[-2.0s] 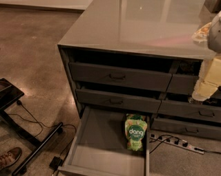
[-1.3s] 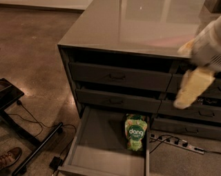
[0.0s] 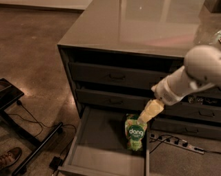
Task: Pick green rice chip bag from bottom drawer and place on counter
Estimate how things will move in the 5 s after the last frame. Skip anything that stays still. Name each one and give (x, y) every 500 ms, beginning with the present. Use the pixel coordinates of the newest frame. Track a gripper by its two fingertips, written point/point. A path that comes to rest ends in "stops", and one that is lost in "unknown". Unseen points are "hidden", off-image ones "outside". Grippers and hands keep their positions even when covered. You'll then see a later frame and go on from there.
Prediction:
robot gripper: (139, 122)/(152, 89) (136, 123)/(151, 93) (132, 123)/(150, 97) (130, 124)/(149, 103) (132, 126)/(148, 114) (133, 124)/(149, 114) (129, 125)/(146, 117) (125, 126)/(143, 121) (123, 121)/(142, 121) (125, 122)/(142, 122) (124, 123)/(141, 123)

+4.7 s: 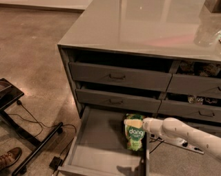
robot gripper: (124, 122)/(142, 122) (123, 124)/(140, 124) (124, 125)/(141, 125) (126, 126)/(142, 126) (124, 126)/(142, 127) (121, 128)/(140, 130) (120, 129)/(139, 131) (121, 129)/(140, 131) (123, 128)/(143, 132) (123, 129)/(146, 133) (123, 129)/(145, 133)

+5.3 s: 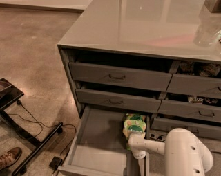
green rice chip bag: (135, 134) (135, 134) (134, 134) (137, 134) (141, 133) (148, 132) (156, 131) (159, 126) (157, 126) (155, 129) (151, 137)
robot gripper: (123, 130)/(145, 133) (127, 130)/(142, 132) (130, 131)/(139, 131) (133, 129)/(140, 129) (136, 127)/(143, 127) (144, 126)/(150, 126) (153, 125)/(159, 125) (156, 120)/(161, 120) (154, 120)/(160, 121) (152, 124)/(157, 123) (148, 131)/(154, 131)

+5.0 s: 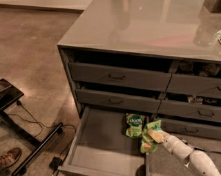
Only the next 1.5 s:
green rice chip bag: (151, 137) (149, 140) (147, 143) (143, 145)
robot gripper: (148, 131)/(154, 131) (147, 135)/(152, 133) (145, 139)/(151, 136) (141, 141)/(146, 137)

